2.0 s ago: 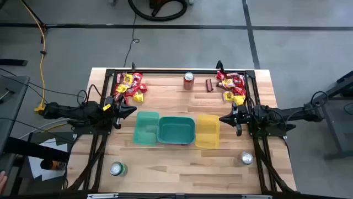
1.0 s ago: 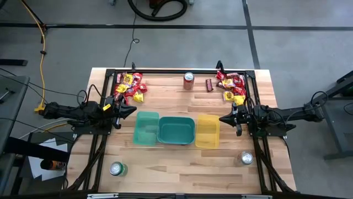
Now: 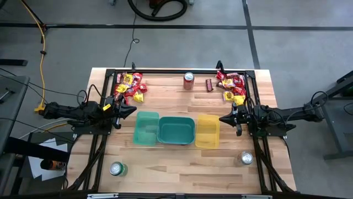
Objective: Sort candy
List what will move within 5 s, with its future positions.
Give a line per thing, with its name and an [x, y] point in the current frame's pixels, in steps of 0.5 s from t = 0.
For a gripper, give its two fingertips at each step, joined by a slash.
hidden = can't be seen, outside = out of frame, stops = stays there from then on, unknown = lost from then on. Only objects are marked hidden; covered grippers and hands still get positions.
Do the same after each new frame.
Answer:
yellow candy: [138, 97] [138, 97] [138, 97] hidden hidden hidden hidden [145, 102] [143, 123] [146, 128] [145, 132]
robot's left gripper: [136, 109]/[136, 109] [134, 105]/[134, 105] [138, 90]/[138, 91] [135, 95]/[140, 98] [134, 97]/[139, 101] [137, 95]/[140, 100] [139, 98]/[139, 99] [144, 100]/[144, 100] [140, 127]/[140, 127] [145, 128]/[144, 128] [147, 119]/[146, 126]

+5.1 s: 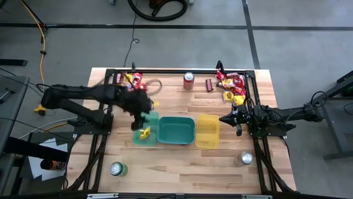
yellow candy: [228, 96] [228, 96] hidden hidden [230, 97] [228, 97] [210, 87] [197, 91] [185, 97] [180, 100] [180, 101]
robot's left gripper: [149, 113]/[149, 120] [151, 91]/[152, 98] [152, 86]/[153, 92] [149, 87]/[151, 93] [149, 87]/[151, 93] [149, 85]/[151, 91] [162, 83]/[163, 90] [174, 95]/[173, 102] [174, 93]/[173, 101] [180, 95]/[179, 103] [179, 100]/[179, 102]
robot's right gripper: [219, 119]/[219, 119] [240, 87]/[240, 87] [225, 89]/[225, 89] [227, 93]/[234, 92] [225, 95]/[231, 94] [224, 95]/[225, 95] [208, 82]/[209, 82] [183, 99]/[183, 99] [180, 101]/[180, 101] stops

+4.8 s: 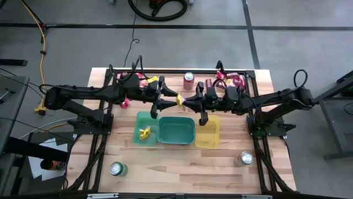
yellow candy: [180, 101] [180, 102] [159, 107] [145, 116] [145, 122] stops
yellow candy: hidden hidden hidden [121, 88] [121, 88] hidden [121, 88] [121, 89] [126, 83] [139, 72] [162, 91]
robot's left gripper: [180, 97]/[179, 104] [179, 102]/[179, 102] [161, 102]/[161, 102] [142, 117]/[142, 117] [141, 119]/[142, 123] [147, 86]/[151, 94] [122, 81]/[129, 85] [120, 87]/[126, 91] [123, 90]/[123, 91] [139, 74]/[139, 74] [161, 96]/[161, 96]
robot's right gripper: [180, 101]/[180, 101] [181, 102]/[180, 99] [196, 96]/[198, 86] [202, 94]/[204, 84] [201, 94]/[204, 84] [202, 91]/[206, 82] [202, 91]/[206, 82] [202, 90]/[206, 82] [202, 90]/[206, 82] [203, 87]/[207, 79] [186, 98]/[188, 89]

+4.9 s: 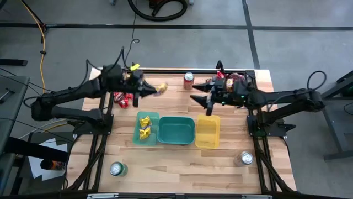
yellow candy: [161, 88] [165, 99] [147, 122] [149, 127] stops
yellow candy: hidden hidden [240, 101] [240, 101] [240, 101] [240, 101] [240, 101] [240, 101] [241, 102] [230, 95] [207, 87]
robot's left gripper: [159, 91]/[159, 91] [162, 101]/[162, 101] [143, 125]/[143, 125] [143, 126]/[143, 128] [151, 105]/[153, 113] [152, 98]/[154, 104] [150, 95]/[152, 101] [150, 93]/[151, 100] [149, 91]/[151, 97] [149, 87]/[151, 94] [149, 86]/[151, 93]
robot's right gripper: [189, 96]/[192, 87] [179, 101]/[181, 91] [188, 101]/[191, 91] [190, 101]/[192, 91] [192, 98]/[195, 89] [201, 92]/[207, 88] [227, 90]/[236, 88] [233, 103]/[241, 102] [238, 104]/[242, 104] [229, 96]/[229, 95] [202, 89]/[202, 89]

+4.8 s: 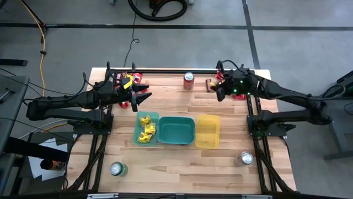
yellow candy: [212, 85] [201, 90] [190, 95] [181, 103] [180, 104] [178, 101] [151, 108] [147, 119] [145, 127] stops
robot's left gripper: [149, 87]/[151, 93] [149, 85]/[151, 92] [155, 87]/[156, 94] [173, 97]/[171, 104] [182, 102]/[180, 110] [179, 104]/[179, 104] [150, 111]/[150, 111] [142, 123]/[142, 124] [145, 119]/[145, 126] [140, 90]/[145, 97] [127, 90]/[135, 90]
robot's right gripper: [211, 87]/[211, 87] [191, 97]/[191, 97] [188, 99]/[188, 99] [181, 106]/[181, 106] [181, 108]/[181, 107] [185, 108]/[183, 102] [201, 95]/[201, 85] stops

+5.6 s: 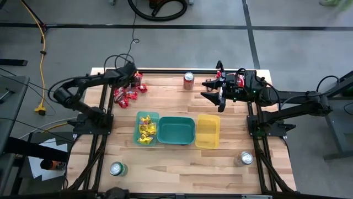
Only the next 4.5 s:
yellow candy: hidden hidden hidden [141, 69] [150, 97] [147, 98] [146, 121] [146, 125] stops
robot's left gripper: [124, 83]/[131, 83] [126, 84]/[129, 84] [128, 81]/[128, 81] [140, 73]/[140, 73] [145, 99]/[145, 99] [143, 101]/[143, 101] [143, 124]/[143, 124] [142, 124]/[143, 128] [162, 91]/[163, 100] [168, 91]/[168, 99]
robot's right gripper: [201, 93]/[202, 84] [201, 92]/[202, 83] [201, 92]/[202, 83] [201, 91]/[202, 83] [201, 90]/[202, 82] [201, 90]/[202, 82] [201, 91]/[202, 82] [201, 91]/[202, 83] [202, 85]/[204, 77] [202, 88]/[203, 79]

